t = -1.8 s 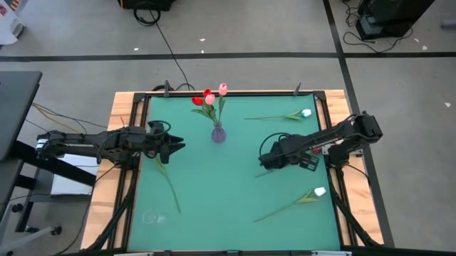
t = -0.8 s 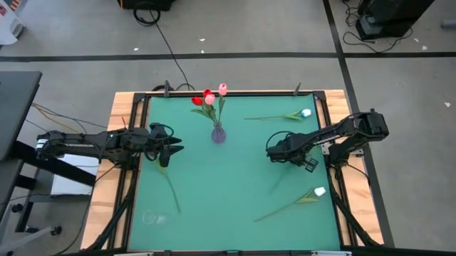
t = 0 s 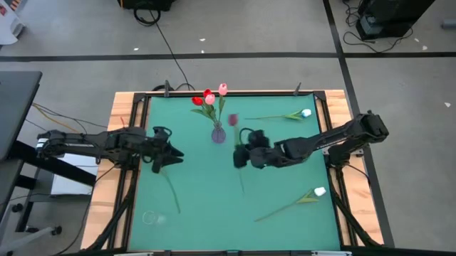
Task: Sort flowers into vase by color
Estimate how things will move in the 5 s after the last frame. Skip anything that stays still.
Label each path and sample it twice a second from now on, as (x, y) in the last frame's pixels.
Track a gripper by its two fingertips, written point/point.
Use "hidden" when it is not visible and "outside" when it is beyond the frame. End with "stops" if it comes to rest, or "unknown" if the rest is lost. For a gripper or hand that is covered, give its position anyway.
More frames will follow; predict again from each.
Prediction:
dark red tulip: (237, 146) (231, 145) (225, 145) (219, 145) (219, 146) (219, 146) (218, 144) (202, 139) (176, 140) (152, 146) (132, 157)
robot's left gripper: (184, 156)/(183, 161) (192, 150)/(188, 157) (213, 148)/(210, 156) (217, 142)/(215, 151) (216, 138)/(215, 147) (218, 138)/(217, 147) (220, 141)/(220, 142) (203, 139)/(203, 139) (186, 134)/(186, 134) (183, 143)/(183, 143) (129, 168)/(128, 168)
robot's right gripper: (237, 146)/(237, 146) (217, 153)/(217, 153) (216, 152)/(216, 152) (218, 147)/(218, 147) (217, 148)/(217, 147) (217, 147)/(217, 147) (216, 148)/(216, 147) (253, 138)/(256, 129) (284, 129)/(285, 122) (283, 133)/(284, 126) (283, 133)/(284, 126)

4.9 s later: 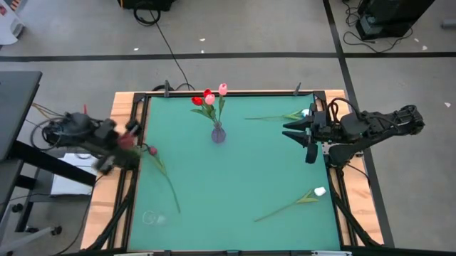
dark red tulip: (133, 150) (129, 185) (135, 201) (146, 204) (153, 197) (153, 195) (151, 197) stops
robot's left gripper: (141, 158)/(141, 158) (131, 190)/(131, 190) (136, 205)/(135, 205) (153, 206)/(138, 215) (151, 183)/(137, 196) (156, 182)/(144, 195) (141, 189)/(127, 200) (153, 125)/(155, 136) (168, 131)/(177, 135) (166, 164)/(175, 164) (157, 172)/(167, 171)

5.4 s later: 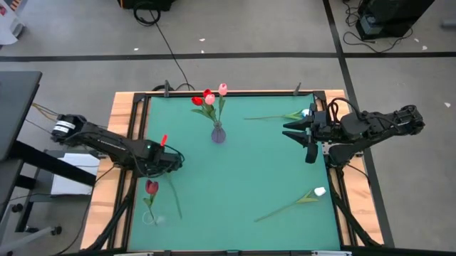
dark red tulip: (167, 178) (167, 178) (168, 156) (154, 118) (142, 132) (139, 172) (115, 197) (126, 205) (133, 214) (135, 232) (136, 237)
robot's left gripper: (161, 172)/(170, 169) (168, 172)/(169, 172) (170, 152)/(170, 152) (158, 120)/(158, 121) (151, 152)/(150, 153) (154, 175)/(153, 176) (114, 206)/(112, 206) (134, 212)/(133, 213) (136, 210)/(125, 214) (133, 192)/(120, 201) (175, 168)/(168, 180)

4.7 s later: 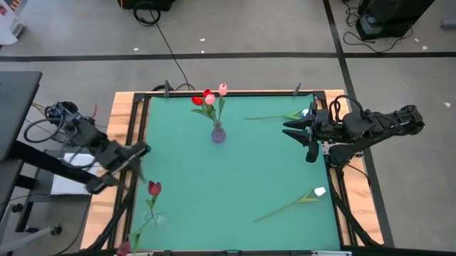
white tulip: (284, 116) (284, 116) (284, 116) (284, 116) (284, 116) (284, 116) (284, 116) (282, 113) (269, 91) (244, 89) (233, 118)
robot's left gripper: (148, 183)/(137, 193) (188, 162)/(184, 174) (204, 148)/(204, 158) (205, 142)/(208, 150) (198, 139)/(202, 146) (194, 133)/(197, 140) (192, 125)/(195, 131) (190, 122)/(193, 128) (190, 135)/(191, 141) (180, 154)/(180, 159) (191, 144)/(187, 150)
robot's right gripper: (283, 131)/(284, 125) (283, 131)/(284, 125) (283, 131)/(284, 125) (285, 122)/(284, 117) (265, 92)/(269, 93) (268, 114)/(272, 117) (276, 114)/(278, 118) (278, 117)/(279, 118) (265, 105)/(265, 106) (241, 99)/(241, 98) (231, 129)/(231, 129)

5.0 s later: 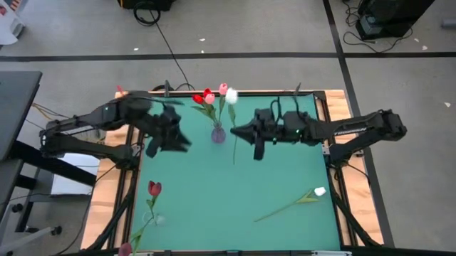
white tulip: (233, 118) (232, 120) (232, 122) (233, 126) (231, 131) (219, 130) (204, 129) (189, 127) (148, 137) (107, 147) (107, 158)
robot's left gripper: (191, 144)/(187, 150) (222, 133)/(219, 144) (229, 128)/(228, 140) (228, 129)/(227, 141) (236, 131)/(234, 142) (234, 137)/(234, 138) (205, 123)/(205, 123) (191, 132)/(191, 133) (168, 136)/(168, 137) (123, 150)/(123, 150) (111, 173)/(110, 173)
robot's right gripper: (231, 129)/(231, 129) (224, 137)/(224, 137) (224, 139)/(224, 138) (229, 139)/(229, 138) (228, 143)/(228, 142) (229, 146)/(229, 143) (272, 135)/(272, 130) (283, 137)/(283, 132) (280, 139)/(280, 134) stops

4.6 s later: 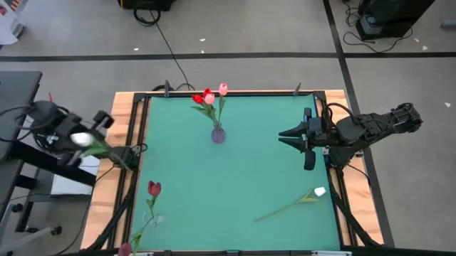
white tulip: (99, 149) (109, 161) (120, 173) (130, 185) (133, 190) (137, 196) stops
robot's left gripper: (111, 153)/(111, 153) (112, 174)/(111, 174) (127, 181)/(127, 182) (136, 190)/(135, 190) (136, 200)/(131, 203) (138, 198)/(121, 206) (146, 177)/(132, 190) (170, 146)/(168, 160) (192, 136)/(197, 147) (199, 138)/(205, 148) (202, 134)/(207, 144)
robot's right gripper: (279, 140)/(280, 135) (279, 140)/(279, 135) (279, 140)/(279, 135) (279, 140)/(279, 135) (279, 140)/(279, 135) (279, 140)/(279, 135) (279, 140)/(279, 135) (279, 140)/(280, 135) (280, 135)/(280, 130) (256, 149)/(257, 146) (280, 193)/(285, 194)

